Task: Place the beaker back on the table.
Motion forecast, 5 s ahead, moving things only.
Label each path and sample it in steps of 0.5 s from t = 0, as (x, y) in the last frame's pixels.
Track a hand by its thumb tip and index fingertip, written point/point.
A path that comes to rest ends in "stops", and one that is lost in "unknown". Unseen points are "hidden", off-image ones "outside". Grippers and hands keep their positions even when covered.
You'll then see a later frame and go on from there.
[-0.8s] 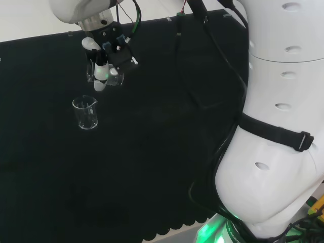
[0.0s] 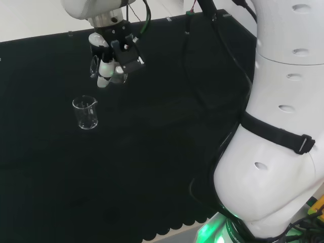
clear glass beaker: (109, 71) (113, 71) (118, 72) (122, 75) (123, 79) (122, 86) (121, 91) (119, 94) (118, 97) stops
white and black five-fingered robot hand: (101, 86)/(101, 64) (104, 85)/(104, 62) (107, 85)/(108, 62) (110, 87)/(111, 64) (110, 89)/(112, 68) (109, 96)/(111, 76) (108, 99)/(110, 80) (107, 101)/(110, 83) (106, 103)/(109, 86) stops

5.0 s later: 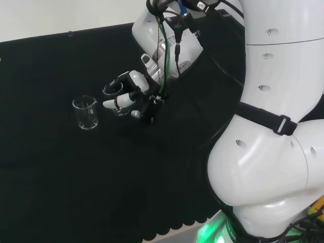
clear glass beaker: (117, 99) (118, 100) (119, 100) (120, 101) (120, 103) (119, 105) (121, 104) stops
white and black five-fingered robot hand: (104, 104)/(108, 88) (105, 105)/(109, 89) (106, 105)/(111, 89) (106, 106)/(112, 90) (107, 107)/(112, 91) (107, 109)/(112, 92) (109, 108)/(114, 89) (109, 108)/(112, 85) (109, 107)/(110, 81) (108, 107)/(108, 77) (108, 104)/(110, 72)

